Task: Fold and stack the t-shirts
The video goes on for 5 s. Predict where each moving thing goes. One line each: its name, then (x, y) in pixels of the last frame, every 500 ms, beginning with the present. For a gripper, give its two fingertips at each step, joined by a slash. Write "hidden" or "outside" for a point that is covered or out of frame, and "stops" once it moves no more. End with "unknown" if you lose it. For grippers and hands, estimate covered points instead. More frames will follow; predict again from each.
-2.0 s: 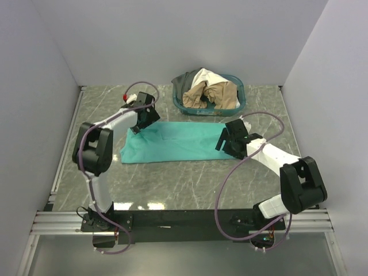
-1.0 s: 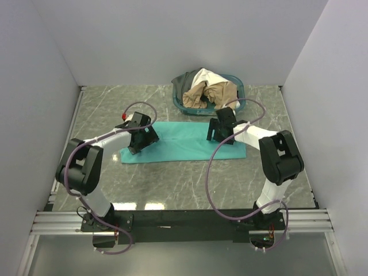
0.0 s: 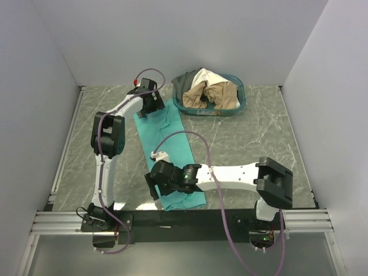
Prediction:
teal t-shirt: (168, 155) (164, 146) (160, 141) (159, 140) (159, 140) (159, 140) (159, 140) (159, 140) (161, 149) (158, 143) (154, 135)
robot's left gripper: (146, 116)/(161, 110) (143, 106)/(157, 99) (136, 106)/(152, 97) (150, 158)/(169, 152) (149, 191)/(165, 187) (152, 197)/(156, 196) (153, 195)/(156, 194) (155, 195)/(155, 195) (165, 204)/(165, 204) (163, 190)/(163, 190) (146, 159)/(146, 159)
robot's right gripper: (152, 194)/(167, 186) (172, 179)/(189, 173) (192, 175)/(211, 173) (194, 169)/(211, 170) (190, 172)/(206, 172) (187, 179)/(200, 178) (186, 183)/(196, 182) (191, 187)/(192, 187) (198, 184)/(198, 184) (189, 167)/(189, 167) (174, 135)/(174, 135)

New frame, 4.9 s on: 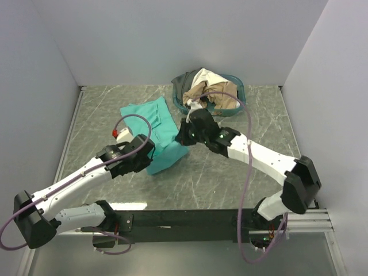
teal t-shirt: (154, 135) (154, 132) (154, 132) (154, 132) (154, 132) (154, 132) (153, 133) (153, 138) (167, 154) (191, 161) (185, 156)
robot's left gripper: (148, 162)/(148, 162) (136, 143)/(136, 143) (135, 138)/(135, 138) (129, 139)/(142, 130) (131, 153)/(148, 143) (136, 167)/(150, 158) (143, 167)/(145, 166) (149, 173)/(149, 173) (172, 188)/(172, 188) (198, 183)/(198, 183) (184, 168)/(184, 168)
robot's right gripper: (176, 138)/(176, 138) (169, 124)/(169, 124) (169, 124)/(169, 124) (164, 122)/(174, 122) (174, 137)/(184, 137) (176, 147)/(184, 148) (180, 152)/(186, 152) (187, 158)/(187, 158) (204, 163)/(204, 163) (225, 157)/(225, 157) (216, 141)/(216, 141)

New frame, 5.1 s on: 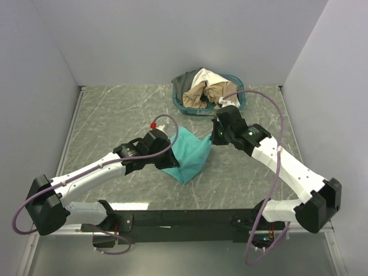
teal t-shirt: (184, 154) (180, 150) (176, 144) (176, 143) (176, 143) (178, 144) (189, 147) (221, 140) (250, 129) (266, 121) (268, 115)
robot's left gripper: (179, 164)/(179, 164) (161, 153)/(161, 153) (144, 143)/(153, 138) (137, 143)/(155, 133) (133, 156)/(150, 146) (132, 162)/(149, 152) (132, 161)/(148, 151) (132, 162)/(148, 152) (132, 158)/(149, 148) (133, 156)/(150, 146) (133, 155)/(151, 145)
robot's right gripper: (212, 138)/(212, 138) (194, 126)/(194, 126) (183, 116)/(187, 116) (183, 123)/(196, 123) (186, 133)/(199, 131) (188, 142)/(196, 141) (205, 149)/(205, 149) (237, 145)/(237, 145) (270, 129)/(270, 129) (285, 126)/(285, 126) (285, 114)/(285, 114)

